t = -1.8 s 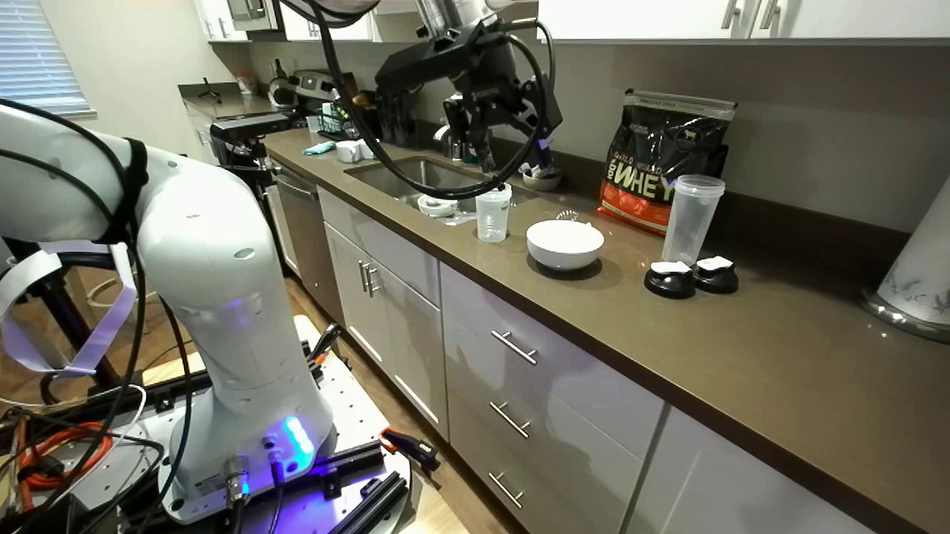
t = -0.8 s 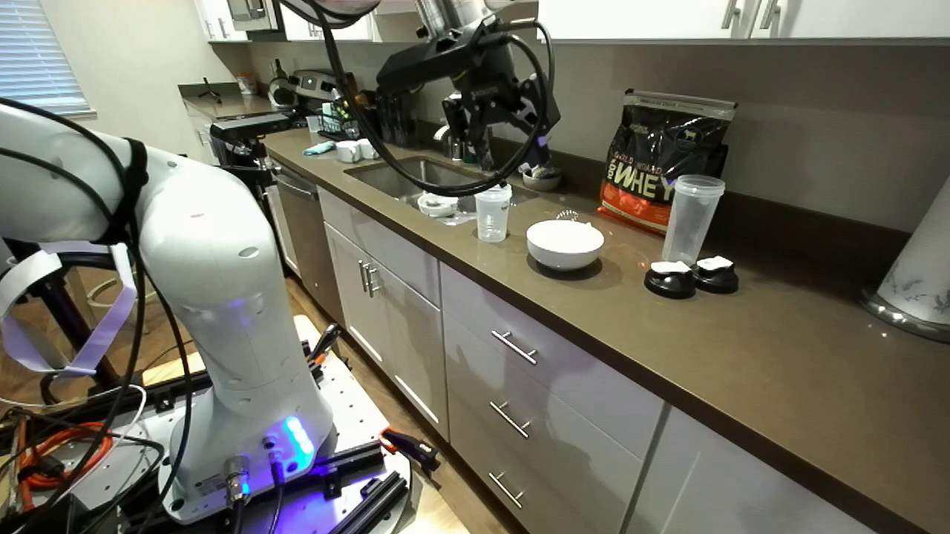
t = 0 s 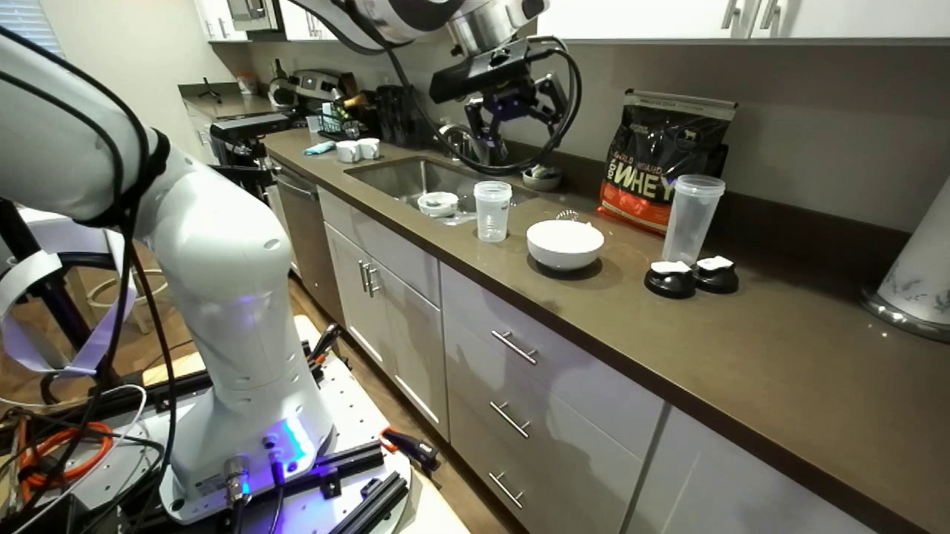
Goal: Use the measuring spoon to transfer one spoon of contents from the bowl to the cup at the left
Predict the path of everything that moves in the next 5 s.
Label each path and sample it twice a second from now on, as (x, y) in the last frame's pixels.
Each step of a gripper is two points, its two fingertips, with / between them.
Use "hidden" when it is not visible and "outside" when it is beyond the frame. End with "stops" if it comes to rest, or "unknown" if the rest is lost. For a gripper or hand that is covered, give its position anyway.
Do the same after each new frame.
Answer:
gripper: (557, 146)/(508, 157) (567, 155)/(521, 170) (575, 165)/(532, 184) (583, 184)/(541, 198) (583, 185)/(541, 199) (579, 200)/(536, 209) (598, 197)/(555, 203) (587, 212)/(557, 214) (591, 222)/(562, 223) (597, 223)/(566, 224) (589, 229)/(578, 229)

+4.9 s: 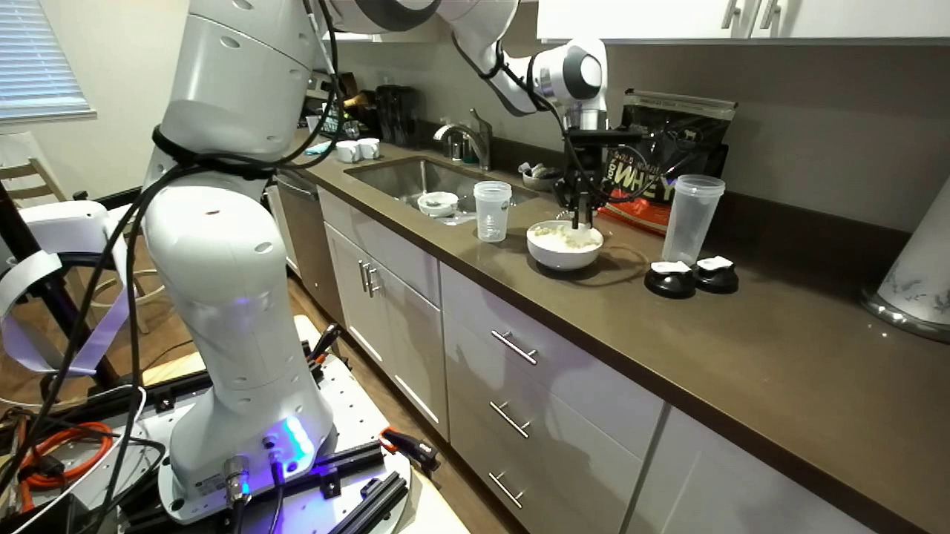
gripper: (590, 229)/(577, 229) (591, 229)/(578, 230) (585, 233)/(582, 233) (590, 234)/(573, 234) (581, 235)/(579, 235) (582, 226)/(580, 226) (585, 215)/(584, 215) (592, 222)/(590, 222) (596, 230)/(594, 230) (599, 224)/(597, 225) (602, 219)/(600, 220)

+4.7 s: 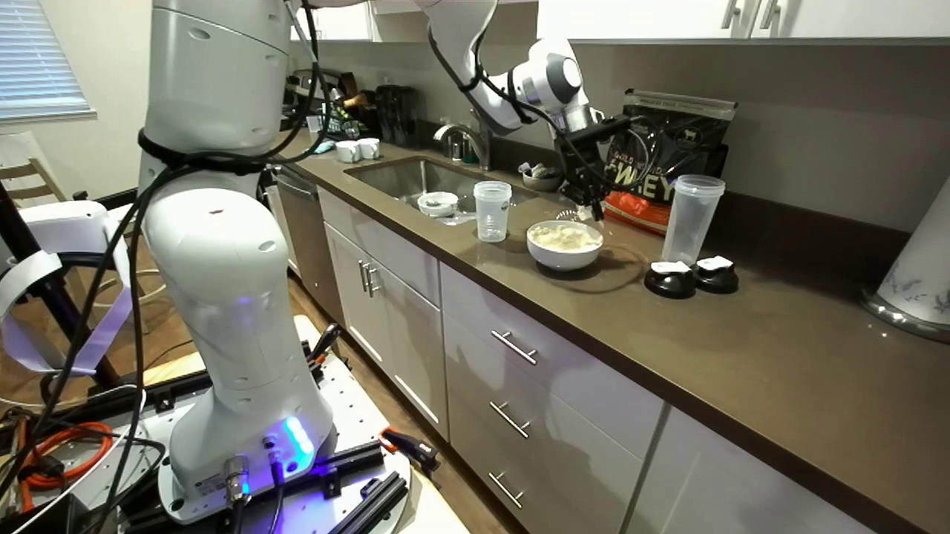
gripper: (601, 219)/(599, 220) (603, 221)/(601, 222) (602, 223)/(601, 224) (599, 222)/(597, 223) (594, 222)/(592, 223) (599, 219)/(579, 226) (593, 218)/(565, 227) (592, 218)/(574, 223) stops

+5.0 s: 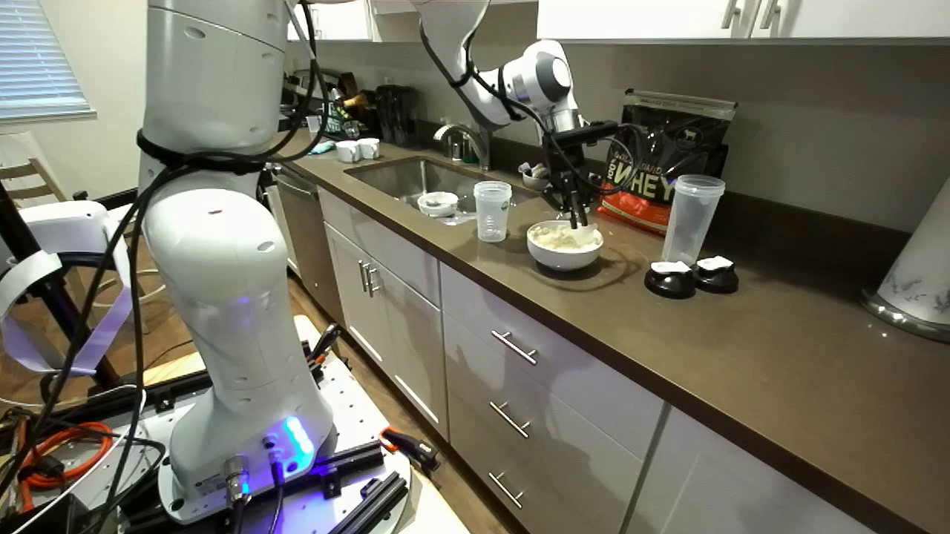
gripper: (586, 226)/(576, 228) (589, 225)/(572, 229) (595, 221)/(569, 228) (600, 228)/(581, 233) (601, 234)/(591, 237) (598, 234)/(596, 234) (596, 232)/(594, 232) (596, 230)/(595, 230) (597, 228)/(595, 229) (602, 219)/(600, 220) (599, 226)/(597, 227)

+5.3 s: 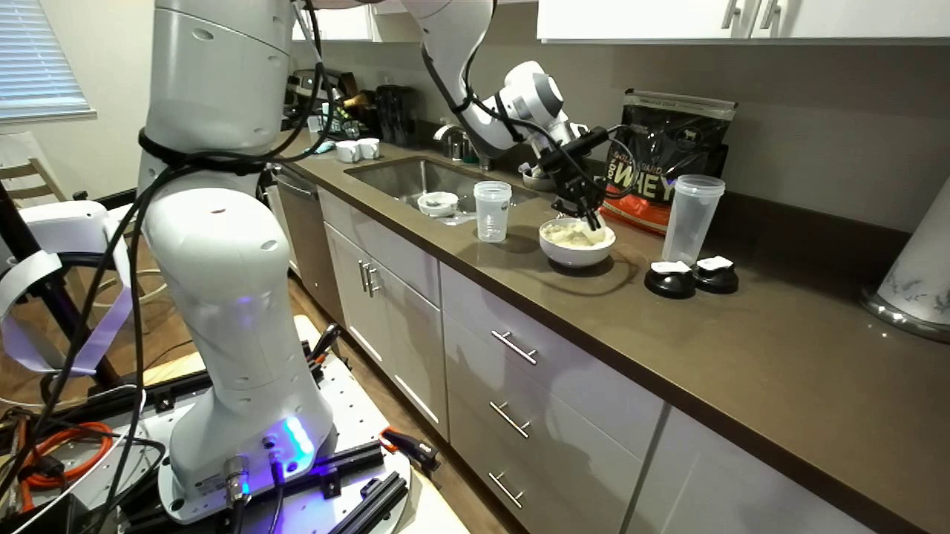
clear plastic measuring scoop: (592, 231) (592, 233) (587, 236) (579, 240) (572, 242) (575, 242) (580, 242) (575, 241) stops
gripper: (599, 228)/(597, 229) (599, 230)/(597, 231) (595, 232)/(593, 233) (587, 237)/(585, 238) (574, 243)/(572, 243) (578, 242)/(576, 242) (586, 240)/(584, 240) (578, 240)/(575, 240) stops

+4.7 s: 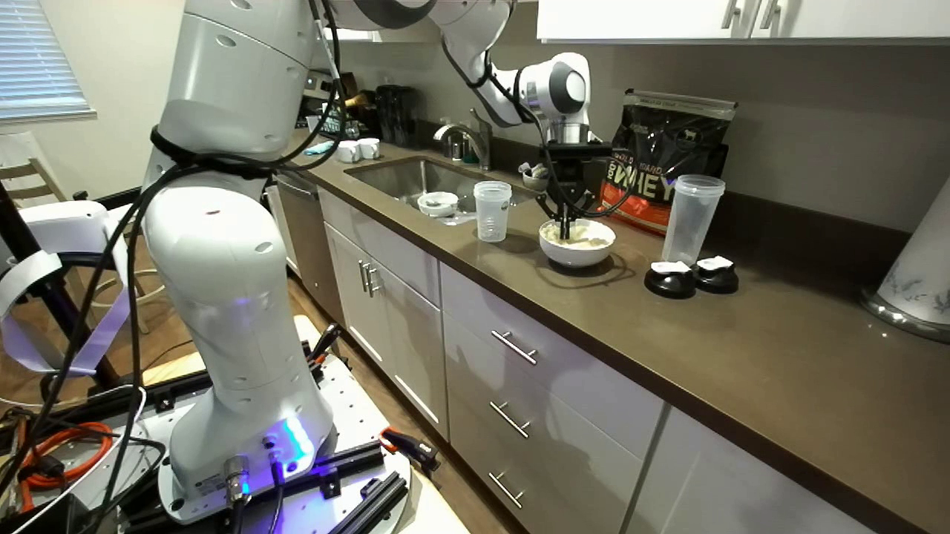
clear plastic measuring scoop: (566, 240) (574, 240) (574, 236) (573, 231) (573, 227) (573, 220) (569, 213) (563, 203) (558, 190) (548, 177) (535, 168)
gripper: (567, 239)/(565, 239) (576, 240)/(574, 240) (573, 238)/(571, 238) (577, 230)/(575, 230) (575, 229)/(573, 228) (577, 220)/(574, 220) (570, 215)/(568, 215) (563, 208)/(561, 208) (560, 194)/(557, 194) (550, 179)/(548, 179) (536, 172)/(534, 171)

